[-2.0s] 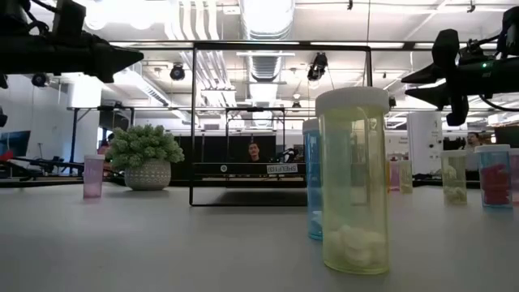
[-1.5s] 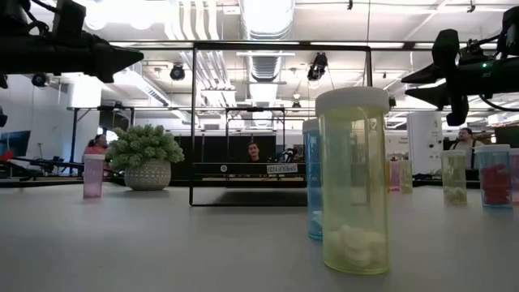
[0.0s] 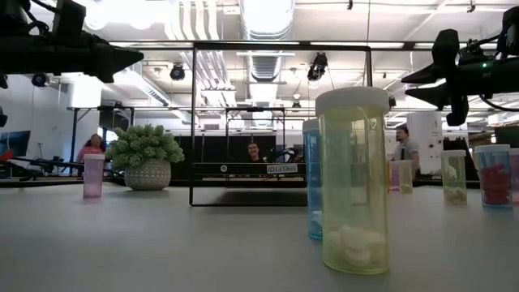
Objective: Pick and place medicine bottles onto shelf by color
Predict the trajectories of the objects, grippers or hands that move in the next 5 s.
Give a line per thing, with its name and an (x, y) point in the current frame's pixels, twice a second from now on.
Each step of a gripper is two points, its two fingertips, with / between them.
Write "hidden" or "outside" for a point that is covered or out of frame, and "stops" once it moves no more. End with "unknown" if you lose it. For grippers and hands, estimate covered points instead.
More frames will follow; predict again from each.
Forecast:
robot's right gripper: (396, 97)/(400, 107) (396, 97)/(400, 107) (396, 97)/(400, 107) (396, 97)/(400, 107) (396, 97)/(400, 107) (396, 97)/(400, 107) (401, 72)/(403, 84) (394, 44)/(398, 53) (368, 86)/(376, 91) (385, 115)/(397, 117) (390, 132)/(403, 131)

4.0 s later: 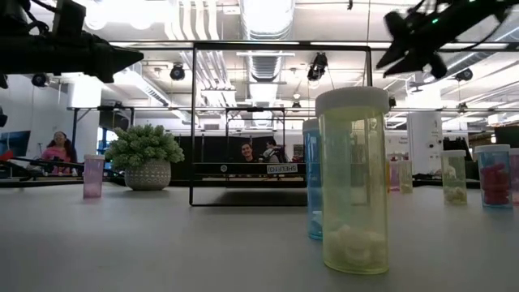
robot's right gripper: (368, 86)/(376, 91) (385, 115)/(397, 117) (390, 132)/(403, 131) (386, 144)/(400, 143) (380, 141)/(394, 140) (370, 148)/(384, 148) (375, 149)/(389, 148) (384, 155)/(398, 153) (382, 163)/(409, 160) (380, 175)/(406, 175) (380, 175)/(400, 175)

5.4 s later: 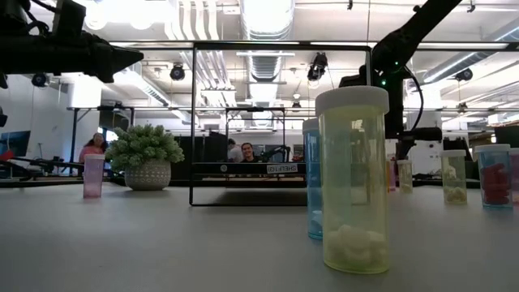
pink medicine bottle: (390, 175) hidden hidden hidden (295, 148) (276, 153) (272, 157) stops
robot's right gripper: (382, 175)/(395, 175) (369, 163)/(380, 164) (343, 143)/(352, 144) (312, 141)/(321, 141) (288, 146)/(296, 147) (270, 150)/(279, 151) (267, 154)/(275, 154) (266, 153)/(275, 154) (262, 152)/(275, 154) (275, 122)/(291, 123) (319, 99)/(334, 98)

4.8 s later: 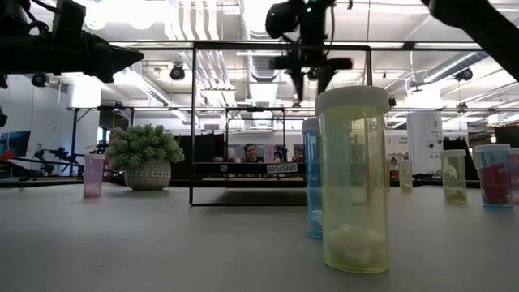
yellow medicine bottle: (405, 177) (405, 177) (405, 177) (405, 177) (405, 177) (405, 177) (405, 177) (407, 177) (395, 165) hidden hidden
robot's right gripper: (304, 100)/(320, 100) (348, 107)/(365, 105) (376, 134)/(396, 132) (396, 142)/(417, 138) (396, 152)/(430, 150) (396, 164)/(429, 167) (399, 165)/(421, 168) (403, 166)/(414, 167) (395, 156)/(406, 157) (358, 132)/(367, 134) (308, 129)/(318, 131)

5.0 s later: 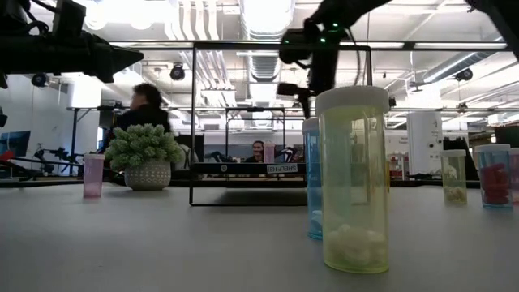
yellow medicine bottle: hidden (288, 142) (272, 145) (270, 144) (270, 150) stops
robot's right gripper: (308, 129)/(318, 131) (282, 132)/(292, 134) (268, 135)/(280, 136) (264, 133)/(276, 135) (264, 140)/(276, 142) (265, 142)/(276, 144) (264, 143)/(276, 145) (263, 143)/(278, 145) (258, 129)/(284, 133) (294, 101)/(324, 103) (352, 110)/(388, 111)

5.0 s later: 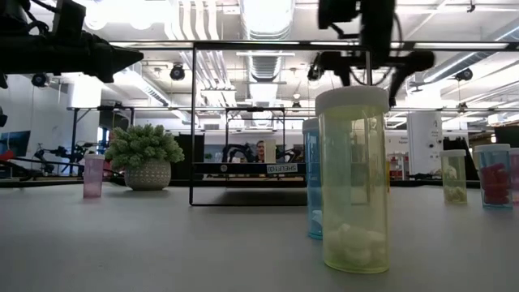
robot's right gripper: (352, 110)/(388, 111) (361, 126)/(404, 128) (360, 152)/(403, 154) (357, 166)/(399, 171) (363, 167)/(397, 171) (367, 168)/(395, 170) (367, 167)/(395, 170) (364, 165)/(393, 169) (365, 166)/(393, 169) (369, 168)/(392, 170) (363, 152)/(386, 153)

